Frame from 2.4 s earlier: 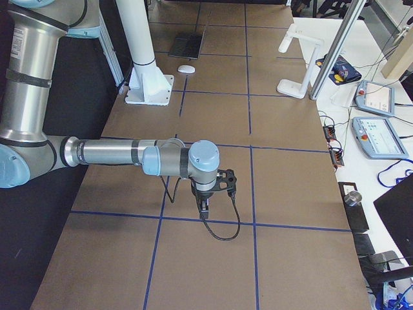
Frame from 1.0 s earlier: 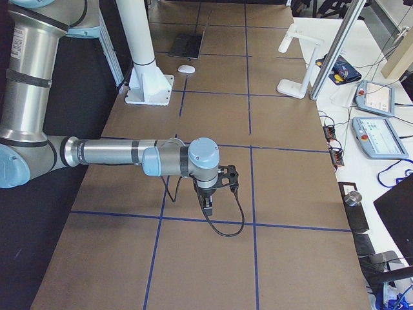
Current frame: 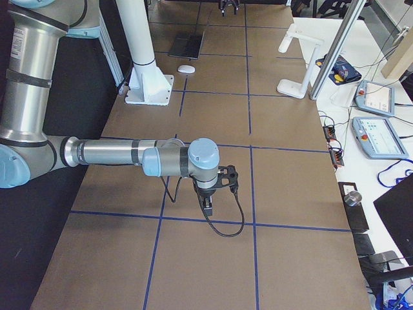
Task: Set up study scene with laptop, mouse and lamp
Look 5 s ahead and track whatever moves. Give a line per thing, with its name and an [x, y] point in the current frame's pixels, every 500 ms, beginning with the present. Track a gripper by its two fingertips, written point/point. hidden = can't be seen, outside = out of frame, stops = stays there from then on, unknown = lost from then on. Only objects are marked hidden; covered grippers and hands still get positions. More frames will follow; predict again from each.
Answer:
grey open laptop: [189, 43] [189, 43] [189, 43] [189, 43] [190, 44] [194, 45] [209, 48] [225, 51] [240, 61] [247, 67] [250, 70]
robot's left gripper: [234, 15]/[224, 17] [223, 18]/[211, 19] [213, 20]/[201, 19] [211, 25]/[199, 24] [206, 27]/[205, 26] [207, 24]/[206, 24] [218, 22]/[217, 22] [238, 26]/[237, 26] [258, 36]/[258, 36] [266, 48]/[265, 48] [268, 50]/[266, 50]

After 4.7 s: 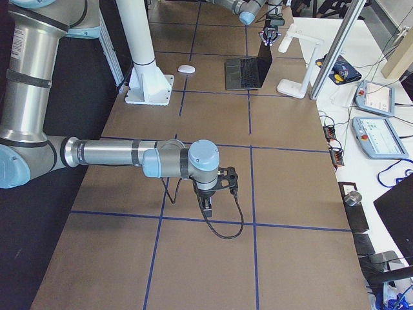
robot's left gripper: [267, 50]/[266, 50] [272, 49]/[263, 49] [271, 37]/[258, 38] [260, 21]/[247, 22] [246, 9]/[237, 13] [233, 5]/[229, 11] stops
robot's right gripper: [205, 191]/[207, 213] [204, 191]/[207, 213] [205, 191]/[208, 213] [206, 189]/[209, 211] [208, 175]/[210, 197] [206, 158]/[205, 178] [188, 158]/[185, 177] [177, 156]/[173, 173] [173, 157]/[168, 173] [168, 159]/[164, 172] [167, 164]/[164, 172]

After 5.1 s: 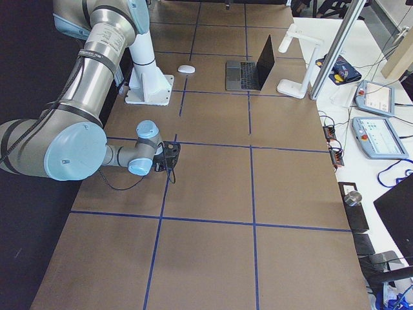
black mouse pad: [158, 161] [176, 146] [193, 131] [211, 118] [229, 110] [248, 101] stops
robot's left gripper: [230, 4]/[227, 10] [230, 4]/[227, 10] [230, 4]/[226, 10] [229, 4]/[226, 10] [229, 4]/[226, 10] [229, 4]/[226, 10] [230, 4]/[227, 10] [231, 11]/[227, 16] [222, 31]/[219, 37] [205, 49]/[202, 55] [188, 60]/[184, 67]
robot's right gripper: [167, 164]/[165, 170] [169, 156]/[169, 156] [189, 135]/[189, 135] [224, 116]/[224, 116] [251, 107]/[251, 107] [258, 102]/[258, 102] [257, 101]/[256, 107] [260, 111]/[261, 124] [254, 134]/[259, 148] [235, 170]/[243, 188] [217, 194]/[224, 214]

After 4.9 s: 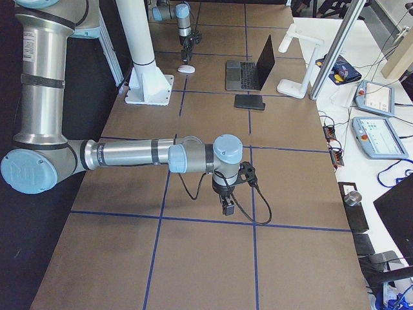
white computer mouse: [187, 69] [187, 69] [187, 69] [187, 69] [190, 68] [208, 73] [232, 82] [244, 89] [248, 95] [252, 101] [252, 101]
robot's left gripper: [191, 58]/[187, 65] [185, 65]/[181, 72] [185, 66]/[181, 73] [185, 67]/[182, 73] [187, 67]/[185, 72] [204, 73]/[202, 77] [229, 83]/[228, 88] [247, 94]/[247, 99] [249, 96]/[249, 103] [247, 91]/[247, 99] [233, 72]/[232, 79]

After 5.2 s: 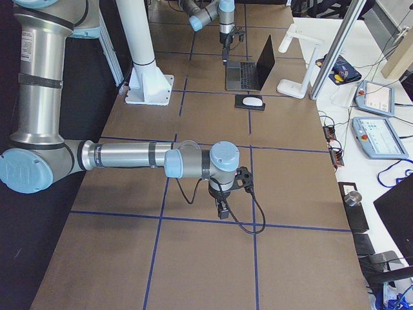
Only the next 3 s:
robot's left gripper: [228, 58]/[226, 65] [232, 24]/[227, 32] [228, 1]/[225, 7] outside stops

